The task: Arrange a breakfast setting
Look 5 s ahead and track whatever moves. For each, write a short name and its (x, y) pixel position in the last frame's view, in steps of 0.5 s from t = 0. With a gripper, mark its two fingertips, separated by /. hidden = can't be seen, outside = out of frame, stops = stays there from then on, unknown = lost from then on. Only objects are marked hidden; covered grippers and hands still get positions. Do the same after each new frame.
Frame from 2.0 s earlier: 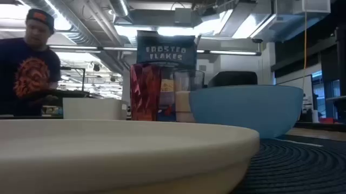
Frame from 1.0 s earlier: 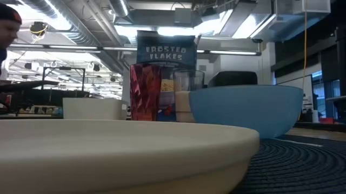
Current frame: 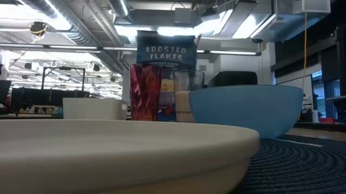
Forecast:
robot's left gripper: outside outside outside outside outside (114, 2)/outside outside (114, 26)/(124, 24) (108, 58)/(117, 54) (119, 72)/(120, 65) (120, 87)/(118, 88)

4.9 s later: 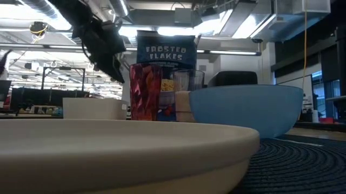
blue Frosted Flakes cereal box: (167, 77) (167, 77) (167, 77) (167, 77) (171, 77) (175, 77) (176, 77) (176, 77) (176, 78) (173, 53) (159, 18)
robot's left gripper: (123, 84)/(120, 83) (128, 85)/(127, 83) (129, 91)/(129, 89) (134, 93)/(134, 92) (142, 104)/(141, 101) (151, 97)/(151, 94) (152, 96)/(152, 93) (152, 96)/(152, 94) (151, 94)/(151, 92) (150, 70)/(150, 68) (137, 35)/(138, 32)

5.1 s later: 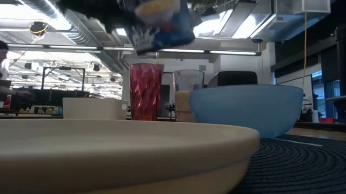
blue Frosted Flakes cereal box: (156, 9) (152, 0) (147, 0) (147, 0) (139, 0) (157, 0) (161, 0) (165, 7) (168, 14) (172, 18) (176, 19)
robot's left gripper: (134, 22)/(134, 18) outside outside outside outside outside outside outside/(126, 2) outside/(135, 2) (145, 2)/(141, 6) (148, 2)/(144, 7)

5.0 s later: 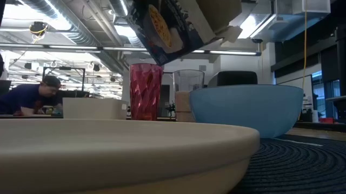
blue Frosted Flakes cereal box: (176, 19) (182, 21) (186, 20) (188, 19) (189, 17) (191, 16) (195, 19) (199, 22) (201, 23) (200, 24) (206, 20)
robot's left gripper: (148, 2)/(144, 7) (155, 3)/(150, 7) (159, 0)/(154, 5) outside/(155, 1) outside outside outside outside outside outside/(165, 0) outside

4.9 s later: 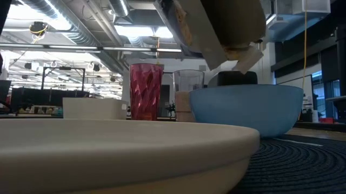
blue Frosted Flakes cereal box: (205, 19) (207, 24) (209, 29) (212, 33) (218, 32) (218, 32) (218, 31) (218, 31) (216, 31) (211, 30) (210, 27)
clear glass of milk: (188, 98) (184, 97) (180, 97) (177, 97) stops
robot's left gripper: outside outside (181, 6)/(175, 12) (183, 4)/(177, 10) (185, 1)/(179, 7) (185, 1)/(179, 7) (185, 1)/(179, 7) outside/(178, 5) outside/(178, 6) outside/(177, 5) outside/(175, 4)
robot's right gripper: outside outside outside outside outside (211, 9)/(210, 10) (205, 8)/(205, 9) (203, 17)/(203, 18) (201, 19)/(201, 20) (196, 15)/(196, 16) (198, 11)/(197, 12)

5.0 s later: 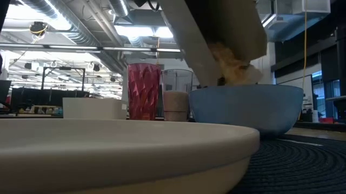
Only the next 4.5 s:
robot's left gripper: outside/(175, 4) (181, 1)/(176, 6) (181, 0)/(176, 5) outside/(178, 4) (182, 1)/(177, 6) (183, 1)/(179, 6) (182, 4)/(180, 6) (183, 4)/(181, 6) stops
robot's right gripper: (198, 11)/(197, 12) (199, 11)/(199, 12) (199, 21)/(199, 21) (199, 18)/(199, 18) (197, 19)/(196, 19) (197, 8)/(196, 8) outside (198, 5)/(198, 6) (199, 20)/(198, 20) (198, 22)/(198, 22)

